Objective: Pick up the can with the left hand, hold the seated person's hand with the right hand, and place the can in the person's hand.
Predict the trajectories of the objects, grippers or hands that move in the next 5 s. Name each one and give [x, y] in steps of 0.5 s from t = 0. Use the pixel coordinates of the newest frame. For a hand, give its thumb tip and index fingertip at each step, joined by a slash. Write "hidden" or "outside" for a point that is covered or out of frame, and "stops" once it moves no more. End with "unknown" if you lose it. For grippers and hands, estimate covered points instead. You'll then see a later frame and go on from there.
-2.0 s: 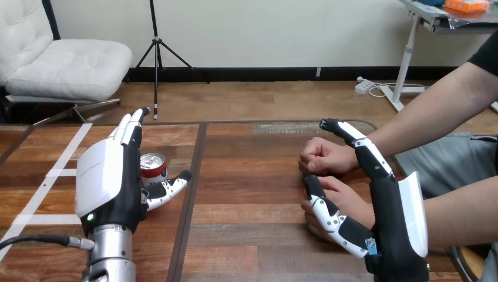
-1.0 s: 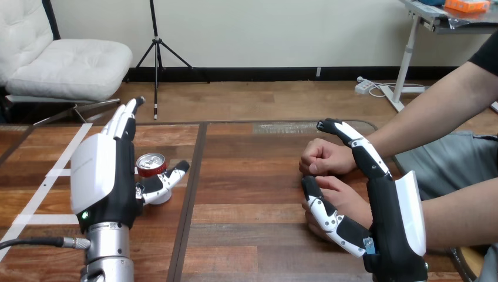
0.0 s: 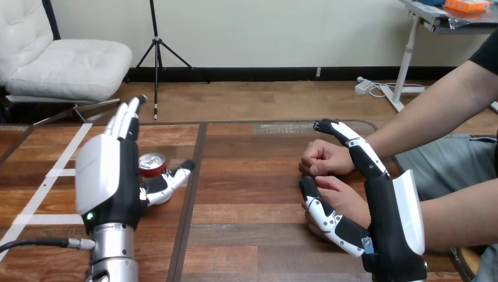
left robot hand: [191, 164]/[144, 97] [191, 169]/[148, 106] [190, 170]/[151, 110] [188, 173]/[150, 114] [184, 174]/[149, 117] [183, 171]/[148, 113] [181, 174]/[150, 119] [180, 177]/[150, 125] [177, 180]/[149, 129] [176, 183]/[150, 132] [179, 187]/[154, 136]

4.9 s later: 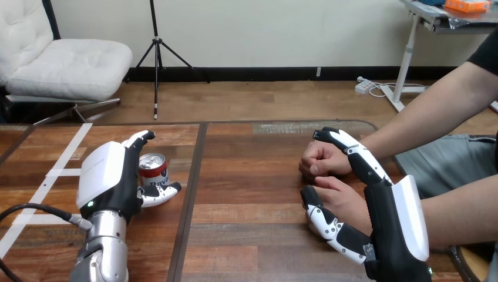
left robot hand: [179, 186]/[153, 136] [179, 190]/[155, 140] [177, 188]/[154, 140] [177, 185]/[154, 140] [177, 181]/[155, 140] stops

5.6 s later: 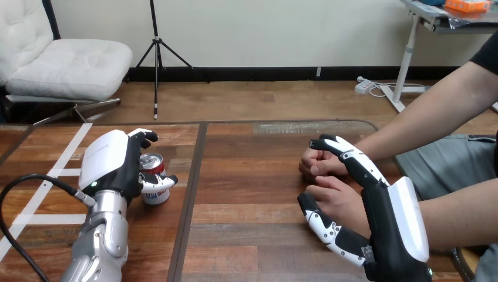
left robot hand: [176, 179]/[156, 138] [176, 179]/[156, 138] [176, 180]/[156, 137] [177, 180]/[156, 137] [184, 179]/[163, 135] [184, 180]/[162, 139] [185, 176]/[163, 136] [185, 174]/[162, 133] [183, 175]/[161, 133] stops

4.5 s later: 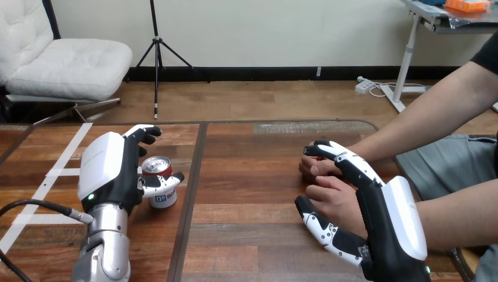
left robot hand: [182, 176]/[160, 132] [183, 179]/[160, 130] [182, 183]/[158, 132] [181, 184]/[158, 134] [181, 183]/[159, 135] [181, 186]/[160, 139] [178, 190]/[158, 144] [175, 193]/[157, 149] [175, 195]/[157, 152] [179, 193]/[160, 151] [181, 192]/[160, 150]

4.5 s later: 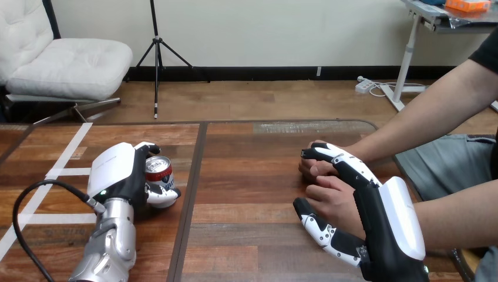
red and white can: [160, 182] [160, 182] [160, 182] [160, 184] [162, 186] [163, 188] [163, 188] [163, 188] [168, 186] [172, 181] [177, 175]
left robot hand: [179, 193]/[160, 151] [181, 192]/[160, 150] [184, 191]/[161, 150] [185, 189]/[163, 152] [185, 187]/[164, 156] [186, 185]/[166, 160] [186, 185]/[166, 160] [187, 185]/[166, 160] [190, 184]/[169, 158] [193, 178]/[171, 153] [198, 171]/[173, 146]

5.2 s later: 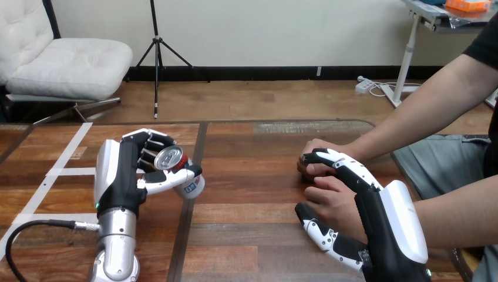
red and white can: [180, 172] [189, 166] [198, 162] [204, 165] [210, 168] stops
left robot hand: [200, 169]/[174, 142] [209, 165]/[184, 135] [218, 162]/[194, 131] [225, 166]/[200, 133] [231, 170]/[205, 135] stops
right robot hand: [300, 206]/[302, 158] [300, 206]/[306, 155] [305, 210]/[313, 151] [323, 223]/[329, 148] [341, 236]/[346, 146] [363, 249]/[362, 166] [374, 251]/[369, 175] [387, 249]/[373, 175] [393, 251]/[371, 184] [392, 255]/[369, 193] [395, 260]/[371, 200]

